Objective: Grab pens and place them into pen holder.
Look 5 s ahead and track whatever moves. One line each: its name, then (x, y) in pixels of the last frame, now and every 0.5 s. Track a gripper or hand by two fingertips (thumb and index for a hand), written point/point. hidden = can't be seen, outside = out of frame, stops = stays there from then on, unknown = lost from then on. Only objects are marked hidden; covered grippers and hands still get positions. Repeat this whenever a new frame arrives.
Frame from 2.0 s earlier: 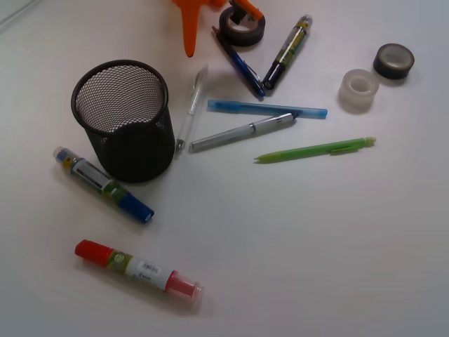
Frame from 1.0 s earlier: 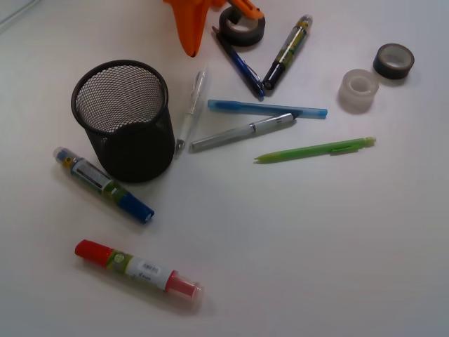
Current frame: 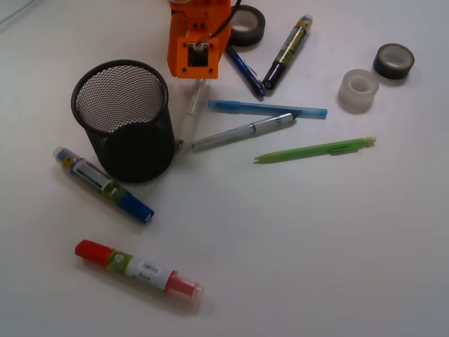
white translucent pen: (192, 111) (196, 109) (213, 88) (224, 17) (181, 17) (126, 32) (113, 76) (112, 110) stops
light blue pen: (267, 109) (267, 110) (276, 105) stops
silver pen: (243, 132) (243, 132) (248, 133) (248, 133) (248, 133) (248, 133) (248, 133) (248, 133) (248, 133) (248, 133) (251, 138)
gripper: (208, 77)/(185, 78) (211, 102)/(201, 102) (217, 78)/(212, 79) (223, 26)/(217, 27) (178, 30)/(170, 28) (137, 66)/(130, 63) (106, 73)/(88, 64) (164, 52)/(135, 29) (274, 66)/(270, 71) (267, 89)/(263, 102) (264, 103)/(259, 119)

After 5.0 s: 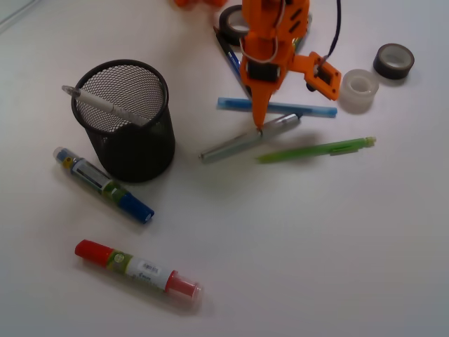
light blue pen: (277, 107) (279, 114) (248, 38) (148, 8) (125, 79) (128, 102) (132, 106) (135, 110) stops
silver pen: (251, 138) (254, 137) (253, 135) (253, 134) (253, 134) (253, 134) (253, 134) (253, 134) (256, 131) (260, 127) (207, 83)
green mechanical pencil: (315, 150) (315, 150) (315, 150) (315, 150) (315, 150) (315, 150) (315, 150) (315, 150) (317, 158) (319, 168) (319, 171)
gripper: (264, 103)/(259, 119) (265, 110)/(264, 113) (242, 66)/(239, 66) (129, 8)/(123, 5) (120, 61)/(108, 56) (132, 66)/(104, 51) (220, 92)/(207, 96) (234, 117)/(226, 129) (253, 127)/(248, 142) (254, 130)/(253, 133) (224, 57)/(218, 56)

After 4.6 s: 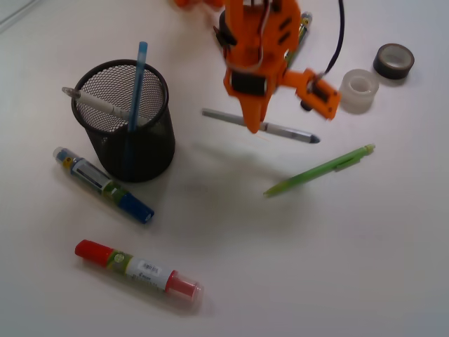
white translucent pen: (113, 110) (113, 110) (113, 110) (114, 108) (114, 124) stops
light blue pen: (135, 110) (135, 110) (135, 110) (135, 112) (148, 109) stops
silver pen: (261, 126) (194, 73) (127, 20) (128, 91) (131, 122) stops
green mechanical pencil: (319, 171) (319, 171) (319, 171) (319, 171) (319, 171) (319, 171) (319, 171) (319, 171) (319, 171) (314, 165) (309, 186)
gripper: (259, 125)/(258, 129) (198, 36)/(192, 34) (131, 34)/(123, 31) (127, 62)/(104, 53) (206, 84)/(186, 72) (289, 119)/(291, 126) (327, 135)/(337, 146) (322, 148)/(331, 162) (322, 167)/(330, 180) (312, 163)/(313, 165) (321, 160)/(321, 163)

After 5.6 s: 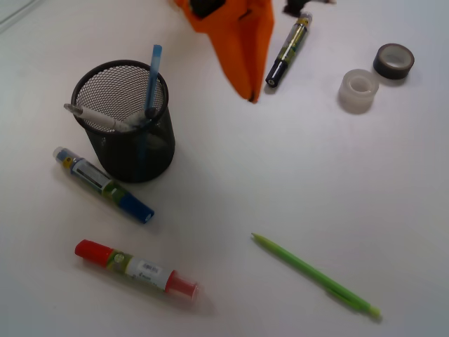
light blue pen: (148, 109) (148, 109) (122, 99) stops
silver pen: (131, 122) (131, 122) (125, 114) (124, 110) stops
dark blue pen: (236, 63) (236, 63) (236, 63) (236, 63) (238, 63) (237, 63) (236, 64) (242, 41) hidden (164, 3) (132, 7)
black mesh pen holder: (125, 120) (125, 120) (112, 121) stops
large black tape roll: hidden (242, 25) (242, 25) (242, 25) (242, 25) (243, 26) (248, 26) (255, 23) stops
gripper: (247, 107)/(247, 107) (200, 112)/(200, 112) (168, 98)/(161, 98) (233, 65)/(219, 68) (239, 62)/(219, 69) (240, 61)/(221, 68) (242, 71)/(237, 72) (242, 53)/(237, 55) outside outside (117, 16)/(108, 11)

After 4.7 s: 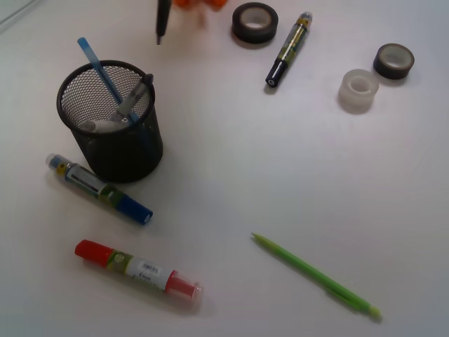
green mechanical pencil: (317, 276) (317, 276) (314, 255) (302, 166) (300, 137) (300, 137) (300, 137) (301, 131) (290, 63) (206, 29) (111, 46)
dark blue pen: (164, 3) (111, 10) (102, 138) stops
human hand: outside outside (399, 161)/(373, 188) (327, 164)/(317, 184) outside outside outside outside outside outside outside
gripper: outside (112, 28)/(98, 20) (130, 32)/(103, 16) (208, 74)/(185, 64) (278, 82)/(270, 86) (272, 83)/(268, 93) (285, 109)/(282, 121) (288, 128)/(287, 131) (292, 86)/(291, 87) (194, 51)/(189, 49) (104, 71)/(99, 68)

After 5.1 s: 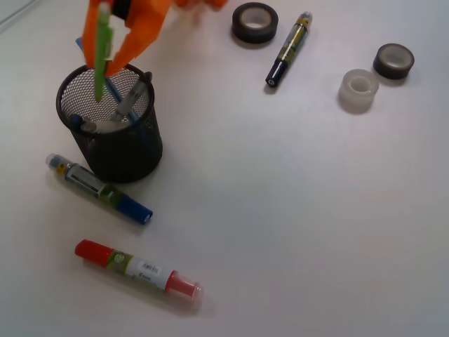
green mechanical pencil: (102, 51) (184, 194) (217, 225) (220, 223) (231, 197) (257, 143) (263, 136) (263, 136) (263, 134) (263, 118) (272, 42)
red-capped marker: (139, 270) (137, 281) (137, 285) stops
human hand: outside outside outside outside (420, 104)/(352, 138) (368, 156)/(294, 152) outside outside outside outside outside
gripper: (101, 77)/(96, 74) (113, 65)/(89, 48) (156, 29)/(155, 29) (200, 53)/(199, 53) (224, 76)/(224, 81) (218, 82)/(217, 86) (216, 81)/(217, 93) (254, 116)/(260, 136) (254, 126)/(257, 139) (256, 125)/(257, 128) (260, 52)/(259, 52)

